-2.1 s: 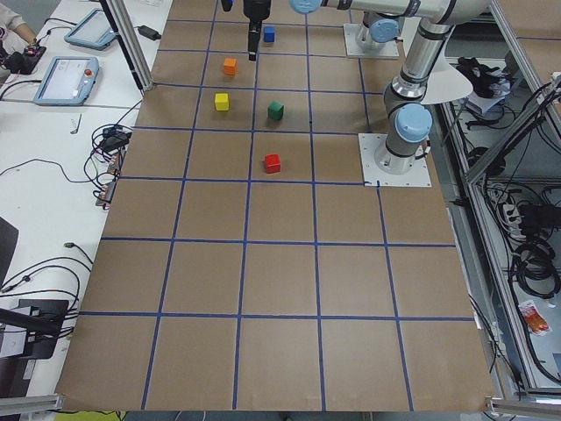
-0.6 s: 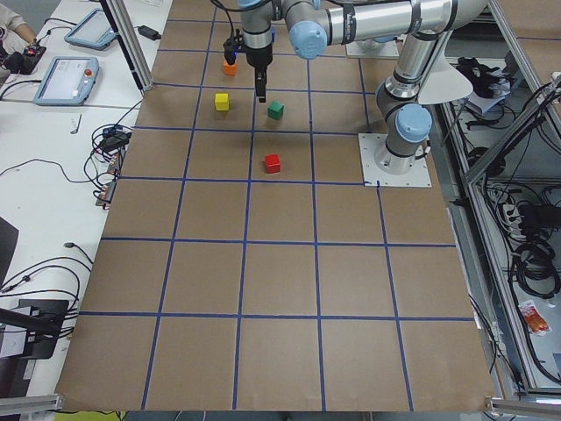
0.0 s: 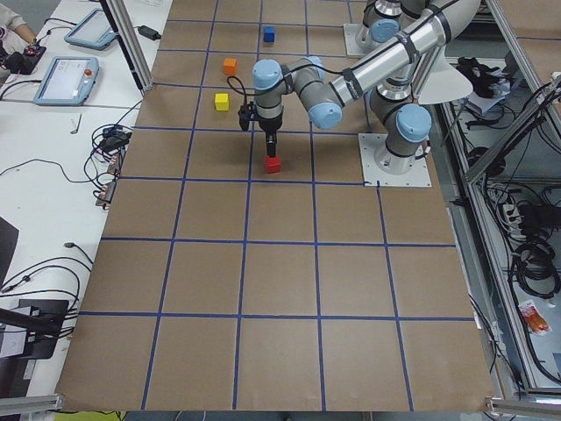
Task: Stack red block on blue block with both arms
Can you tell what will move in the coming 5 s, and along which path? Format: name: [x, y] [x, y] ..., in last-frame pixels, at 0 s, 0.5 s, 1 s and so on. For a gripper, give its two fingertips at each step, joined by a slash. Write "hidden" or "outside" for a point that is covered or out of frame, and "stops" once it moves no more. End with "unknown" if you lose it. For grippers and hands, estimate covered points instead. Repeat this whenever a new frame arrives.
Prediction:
red block: [273, 163] [271, 162] [270, 161] [267, 151] [258, 110] [253, 86] [252, 79] [253, 80] [253, 82] stops
right gripper: [272, 158]/[272, 147] [270, 161]/[270, 151] [268, 164]/[269, 155] [265, 157]/[265, 149] [256, 116]/[256, 109] [251, 91]/[252, 84] [250, 85]/[251, 77] [249, 86]/[250, 78] [245, 87]/[246, 79] [241, 89]/[243, 80] [246, 81]/[247, 73]

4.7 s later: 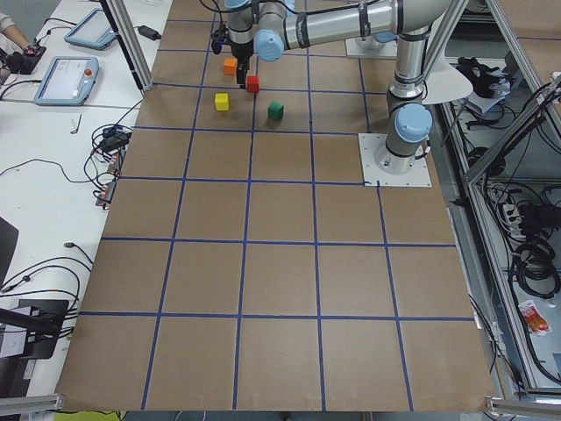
right gripper: [241, 88]/[243, 79] [250, 76]/[251, 68] [259, 64]/[259, 56] [261, 61]/[261, 53] stops
left gripper: outside outside [251, 70]/[251, 62] [251, 77]/[251, 70] [252, 86]/[252, 78] [252, 87]/[252, 80] [252, 88]/[252, 81] [255, 66]/[255, 60] [260, 42]/[260, 36] [264, 21]/[264, 15] [266, 23]/[266, 17]

